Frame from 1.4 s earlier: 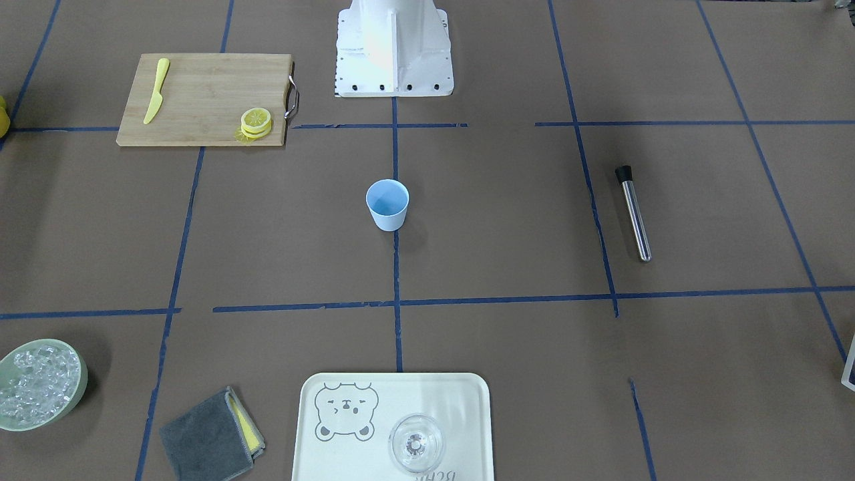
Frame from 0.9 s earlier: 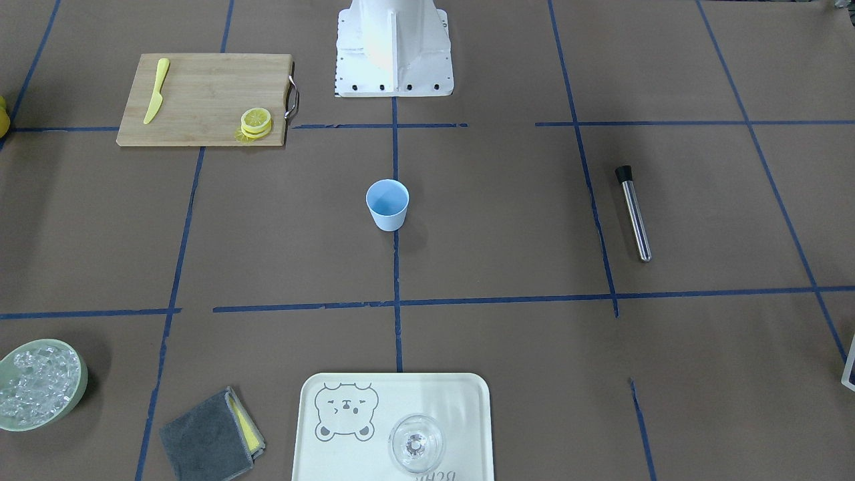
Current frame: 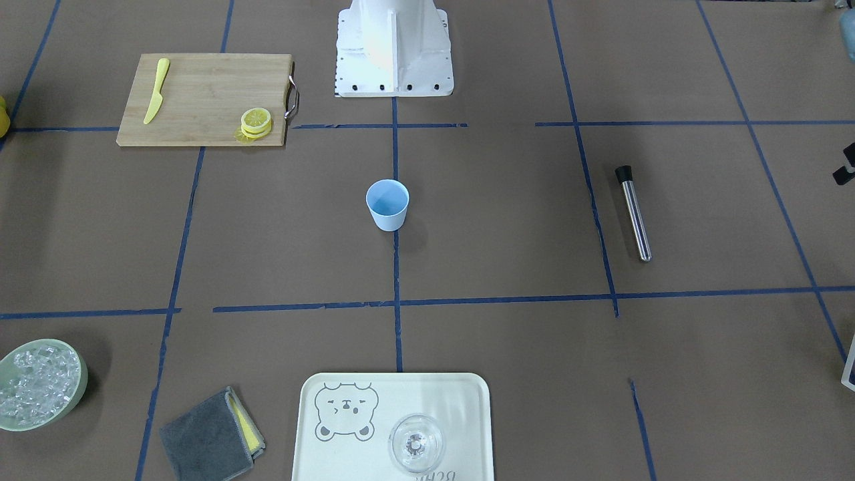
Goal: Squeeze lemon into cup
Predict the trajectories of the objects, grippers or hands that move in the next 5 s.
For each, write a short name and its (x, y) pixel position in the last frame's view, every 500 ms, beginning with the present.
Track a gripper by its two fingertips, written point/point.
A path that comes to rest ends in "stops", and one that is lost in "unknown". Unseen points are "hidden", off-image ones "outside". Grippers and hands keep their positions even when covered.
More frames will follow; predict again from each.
robot's left gripper: outside/(839, 181) (839, 188)/(789, 185) (787, 193)/(739, 190) (775, 195)/(728, 191) stops
robot's right gripper: outside outside (59, 148)/(5, 155) (169, 144)/(121, 148) (241, 122)/(196, 126) (269, 116)/(225, 121) (283, 122)/(240, 126) stops

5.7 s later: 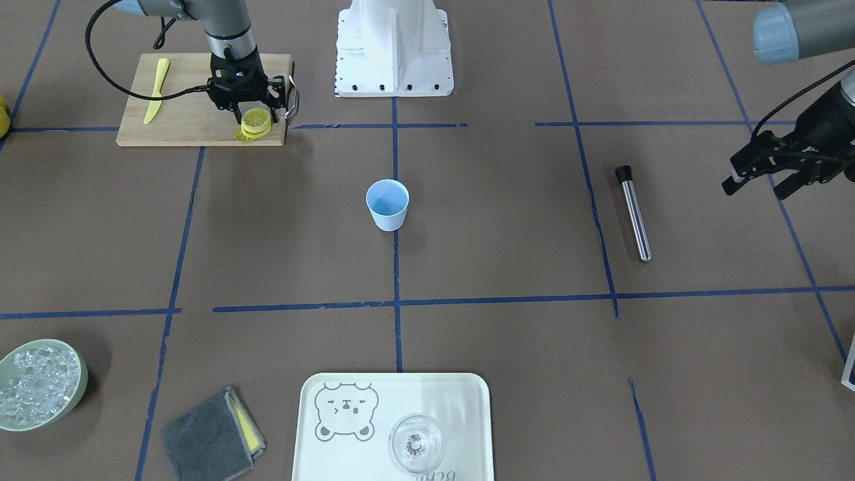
yellow lemon piece: (255, 120) (253, 113) (251, 106) (251, 99) (255, 95) (285, 109) (338, 145) (373, 173) (380, 187) (384, 197) (387, 203)
robot's left gripper: (775, 196)/(727, 191) (775, 196)/(727, 191) (775, 196)/(727, 191) (775, 196)/(727, 192) (775, 197)/(727, 192) (775, 201)/(728, 196) (776, 208)/(729, 205) (776, 212)/(729, 209) (776, 213)/(728, 209) (775, 215)/(728, 211) (771, 219)/(723, 216)
robot's right gripper: (274, 121)/(240, 122) (271, 121)/(245, 122) (268, 119)/(250, 120) (260, 106)/(243, 108) (257, 97)/(238, 99) (296, 114)/(275, 116) (355, 158)/(333, 158) (386, 184)/(364, 183) (395, 199)/(374, 198) (400, 197)/(368, 196) (404, 191)/(355, 189)

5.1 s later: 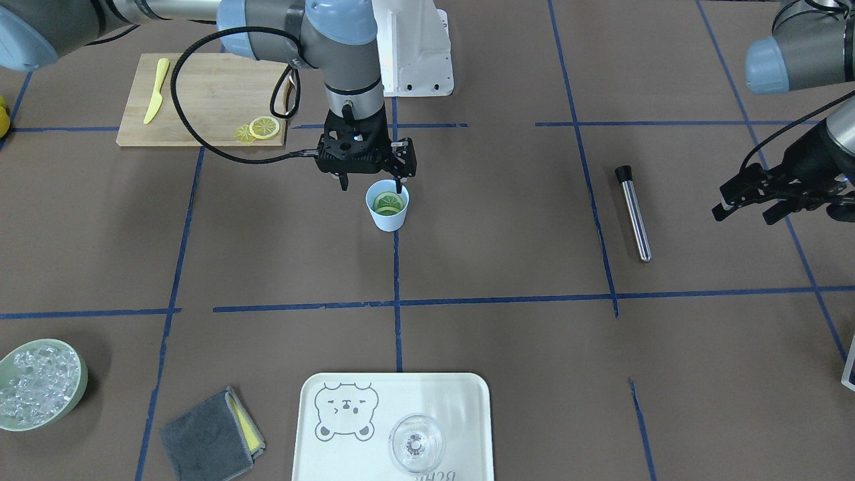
steel muddler with black tip: (635, 212) (635, 212) (635, 212) (635, 212) (635, 212) (635, 212) (634, 212) (632, 209) (629, 206) (595, 203) (561, 200)
robot's left gripper: (764, 220)/(717, 216) (735, 196)/(686, 194) (722, 193)/(668, 193) (682, 215)/(635, 213) (665, 226)/(622, 222) (660, 226)/(618, 222) (654, 223)/(616, 220) (637, 221)/(623, 220) (636, 213)/(622, 212) (629, 209)/(613, 205) (579, 204)/(561, 198)
robot's right gripper: (395, 190)/(346, 188) (310, 193)/(255, 193) (184, 189)/(122, 195) (55, 172)/outside (14, 166)/outside (4, 163)/outside (1, 163)/outside (1, 163)/outside (2, 161)/outside outside outside

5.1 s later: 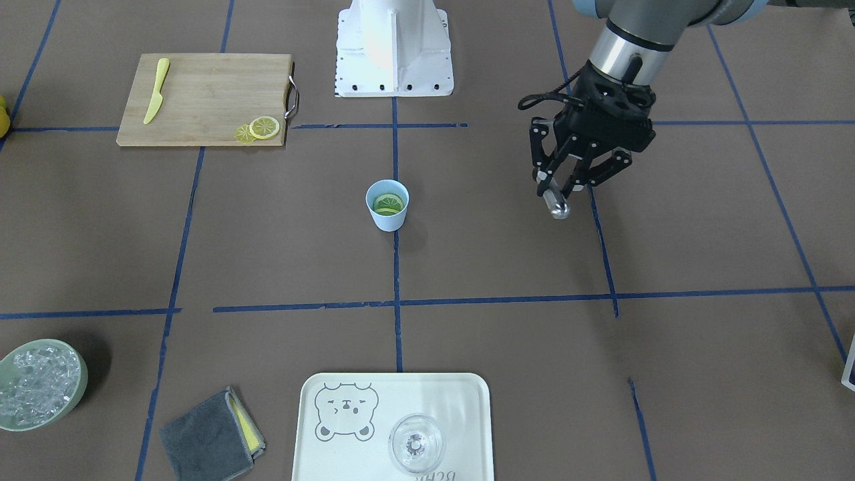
steel muddler with black tip: (553, 199) (509, 172) (464, 146) (425, 128) (404, 130) (395, 140) (393, 155) (390, 167) (387, 179) (387, 187) (387, 193)
robot's left gripper: (558, 201)/(540, 194) (507, 170)/(490, 158) (456, 146)/(441, 136) (434, 135)/(418, 126) (404, 138)/(387, 130) (401, 147)/(384, 140) (399, 161)/(382, 155) (396, 175)/(379, 169) (393, 185)/(377, 179) (392, 192)/(376, 186) (393, 198)/(378, 192)

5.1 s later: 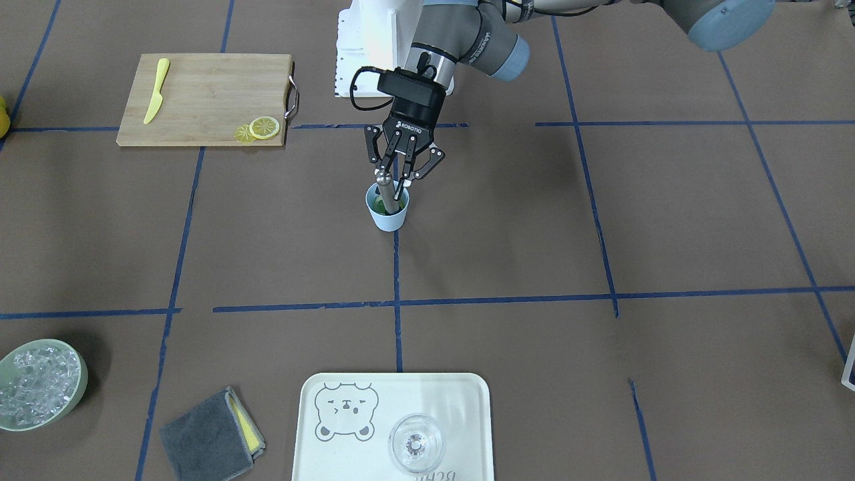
steel muddler with black tip: (387, 195) (384, 193) (400, 186) (433, 183) (544, 206) (618, 200) (657, 190) (680, 185) (689, 201) (687, 212) (682, 220)
robot's left gripper: (393, 200)/(378, 195) (389, 201)/(374, 195) (390, 189)/(375, 181) (435, 190)/(418, 180) (546, 212)/(529, 204) (627, 204)/(610, 202) (682, 187)/(664, 187) (689, 191)/(674, 190) (696, 211)/(682, 211) (694, 222)/(680, 222) (698, 224)/(677, 224)

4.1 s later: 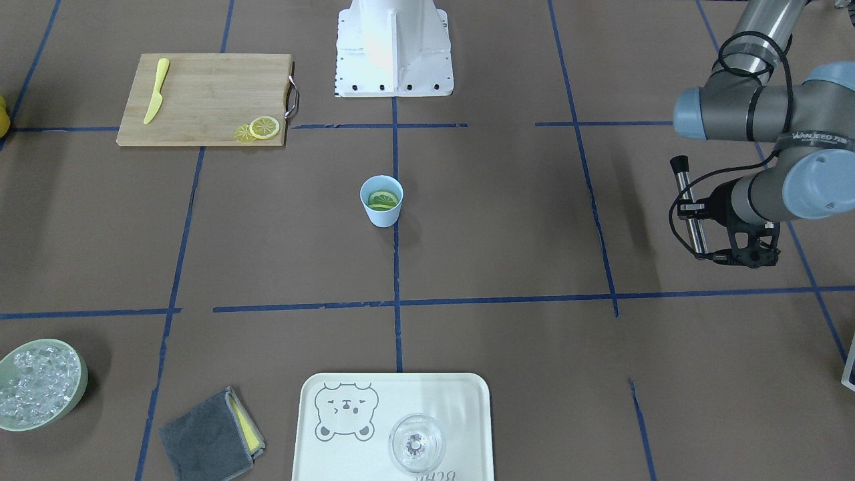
steel muddler with black tip: (691, 206) (686, 214) (681, 222) stops
robot's left gripper: (696, 214)/(681, 214) (693, 223)/(680, 223) (705, 224)/(672, 224) (718, 224)/(671, 223) (806, 229)/(751, 223) outside outside stops

